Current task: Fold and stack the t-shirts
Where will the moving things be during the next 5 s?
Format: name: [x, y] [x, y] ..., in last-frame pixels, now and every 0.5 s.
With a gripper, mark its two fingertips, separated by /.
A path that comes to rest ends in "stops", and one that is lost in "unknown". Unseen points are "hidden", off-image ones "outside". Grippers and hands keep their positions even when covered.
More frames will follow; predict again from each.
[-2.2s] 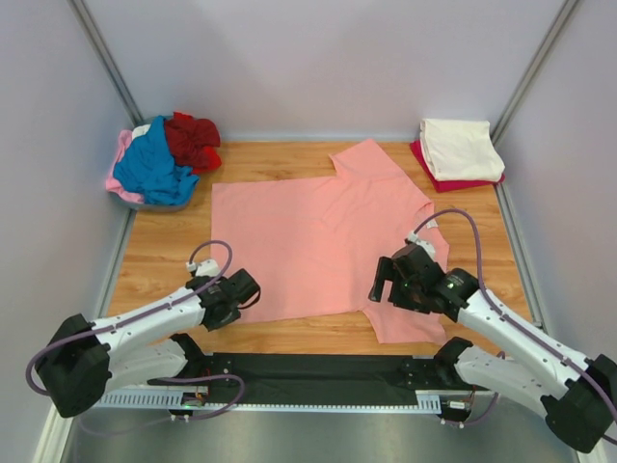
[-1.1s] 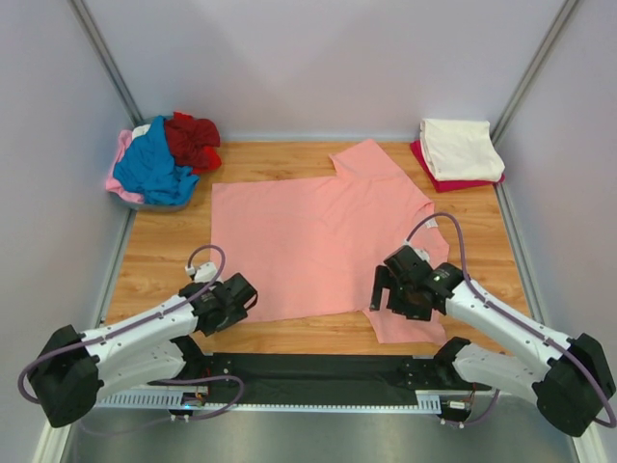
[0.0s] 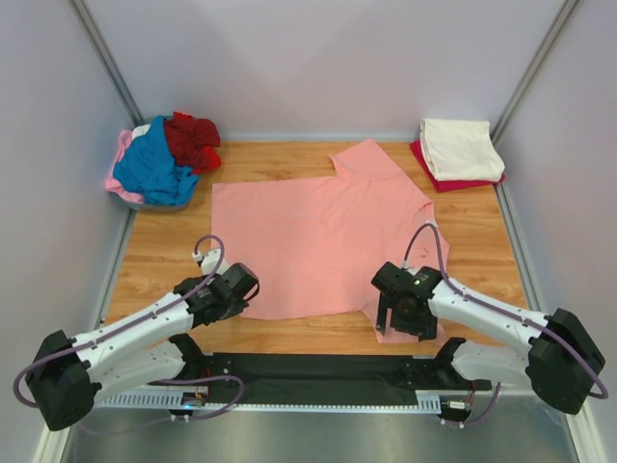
salmon pink t-shirt: [334, 244] [334, 244] [334, 245] [334, 242] [334, 232] [332, 227] [330, 222] stops
robot's left gripper: [236, 303]/[236, 303] [234, 305]/[234, 305] [231, 307]/[231, 307] [233, 297]/[233, 297] [234, 274]/[234, 274] [229, 269]/[229, 269] [221, 261]/[221, 261] [221, 260]/[221, 260] [220, 254]/[220, 254] [198, 263]/[228, 253] [189, 277]/[218, 263]
robot's right gripper: [386, 332]/[419, 338] [389, 332]/[403, 335] [393, 336]/[393, 336] [390, 300]/[390, 300] [382, 262]/[382, 262] [384, 245]/[384, 245] [380, 233]/[380, 233] [380, 228]/[380, 228] [380, 222]/[380, 221] [393, 227]/[425, 225] [410, 256]/[440, 270]

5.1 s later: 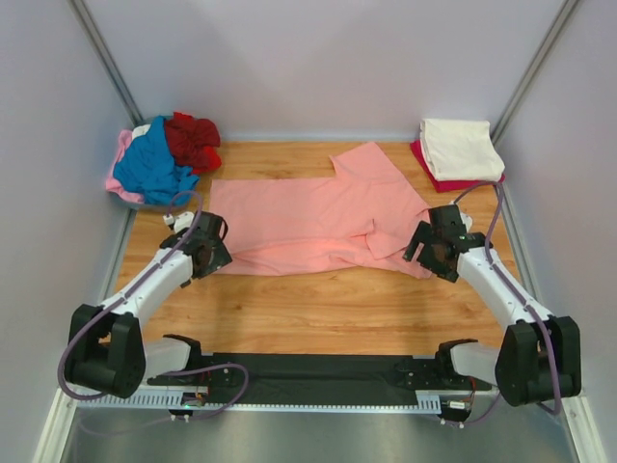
robot's left gripper: [190, 278]/[218, 263] [193, 281]/[219, 267] [202, 267]/[214, 260] [210, 260]/[210, 260] [202, 277]/[202, 277] [190, 284]/[206, 275] [213, 264]/[226, 259] stops
robot's right gripper: [409, 259]/[438, 273] [410, 261]/[425, 270] [416, 262]/[417, 262] [420, 257]/[420, 257] [433, 261]/[433, 261] [424, 255]/[451, 269] [407, 242]/[426, 252] [380, 255]/[390, 259] [356, 211]/[365, 213] [382, 225]/[396, 226] [379, 257]/[392, 258]

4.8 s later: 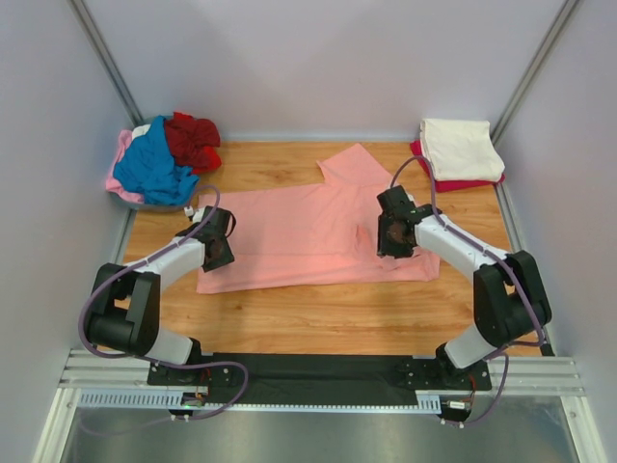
salmon pink t-shirt: [322, 228] [322, 228] [322, 228] [322, 228] [322, 228] [322, 228] [325, 241] [328, 256] [331, 269] stops
robot's left gripper: [214, 265]/[225, 261] [214, 265]/[225, 261] [214, 265]/[224, 261] [214, 265]/[224, 261] [217, 263]/[227, 260] [233, 237]/[246, 234] [248, 238]/[259, 236] [250, 266]/[261, 264] [230, 249]/[250, 246] [202, 265]/[231, 262] [200, 268]/[228, 265]
robot's right gripper: [382, 255]/[394, 256] [379, 265]/[391, 266] [393, 256]/[393, 256] [402, 222]/[402, 222] [392, 207]/[418, 205] [369, 182]/[393, 186] [375, 238]/[399, 242] [380, 271]/[406, 280] [374, 173]/[401, 179] [367, 177]/[389, 180] [361, 185]/[377, 186]

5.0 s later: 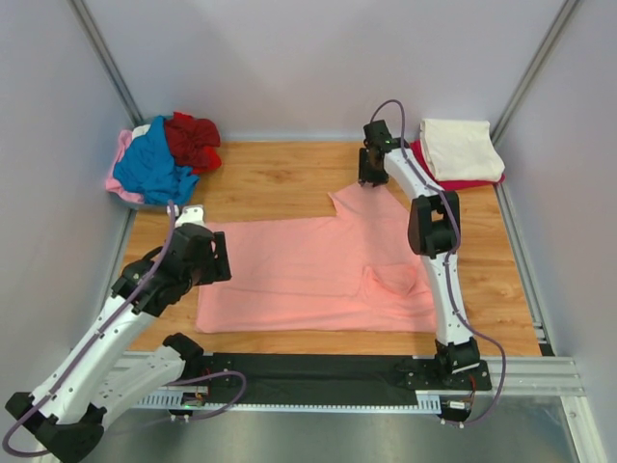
robot's left gripper: [199, 268]/[228, 265] [207, 263]/[235, 260] [212, 229]/[233, 225] [217, 208]/[233, 203] [231, 206]/[240, 203] [239, 202]/[239, 202] [235, 198]/[235, 198] [229, 198]/[229, 198] [228, 217]/[228, 217] [224, 219]/[224, 219] [217, 231]/[222, 230]
robot's right gripper: [365, 185]/[376, 186] [379, 187]/[379, 187] [414, 212]/[414, 212] [426, 207]/[426, 207] [421, 203]/[421, 203] [412, 199]/[412, 199] [411, 164]/[411, 164] [414, 189]/[414, 189] [420, 235]/[420, 235] [427, 246]/[427, 246] [426, 261]/[434, 266]

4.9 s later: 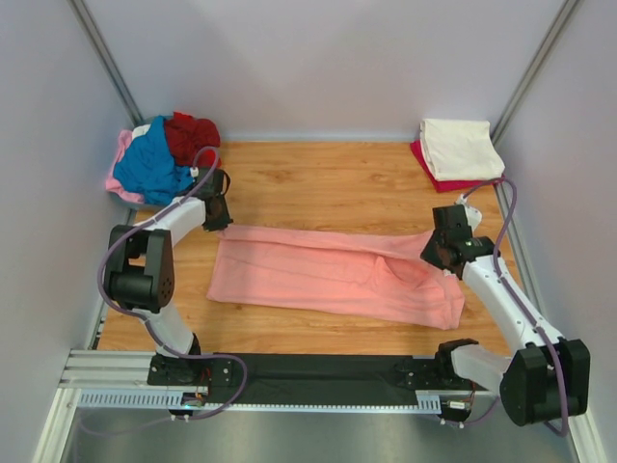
salmon pink t-shirt: [337, 275] [336, 276] [334, 272] [320, 259] [303, 246] [319, 245] [325, 245] stops
robot's left gripper: [221, 227]/[221, 227] [203, 231]/[224, 223] [241, 208]/[256, 206] [243, 252]/[256, 250] [264, 283]/[277, 281] [317, 293]/[331, 293] [286, 300]/[301, 299] [269, 302]/[284, 302] [272, 320]/[286, 320] [287, 330]/[298, 330] [284, 336]/[286, 335]
robot's right gripper: [430, 257]/[430, 257] [413, 256]/[442, 276] [387, 267]/[416, 283] [359, 216]/[386, 228] [325, 171]/[349, 182] [305, 158]/[324, 169] [308, 156]/[327, 168] [314, 148]/[334, 160] [361, 182]/[391, 191] [366, 311]/[388, 315] [371, 334]/[387, 337]

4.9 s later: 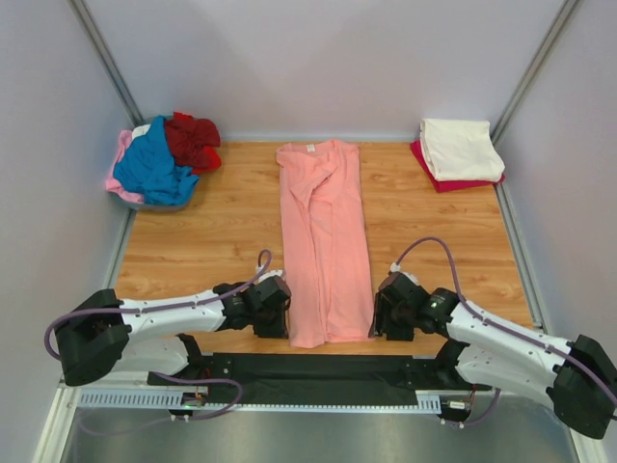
salmon pink t-shirt: [326, 244] [326, 244] [326, 244] [326, 244] [326, 244] [327, 245] [326, 226] [325, 212] [324, 208] stops
robot's left gripper: [284, 335]/[287, 335] [268, 340]/[282, 341] [275, 335]/[292, 335] [287, 335]/[294, 335] [296, 338]/[296, 338] [287, 338]/[287, 338] [289, 290]/[289, 290] [285, 234]/[285, 234] [282, 220]/[282, 220] [285, 210]/[285, 210] [279, 194]/[286, 193]
robot's right gripper: [370, 334]/[386, 337] [370, 325]/[383, 327] [368, 326]/[382, 329] [372, 329]/[373, 329] [372, 330]/[372, 330] [378, 330]/[378, 330] [375, 291]/[375, 291] [368, 223]/[368, 223] [364, 209]/[364, 209] [359, 205]/[359, 205] [355, 189]/[373, 195]

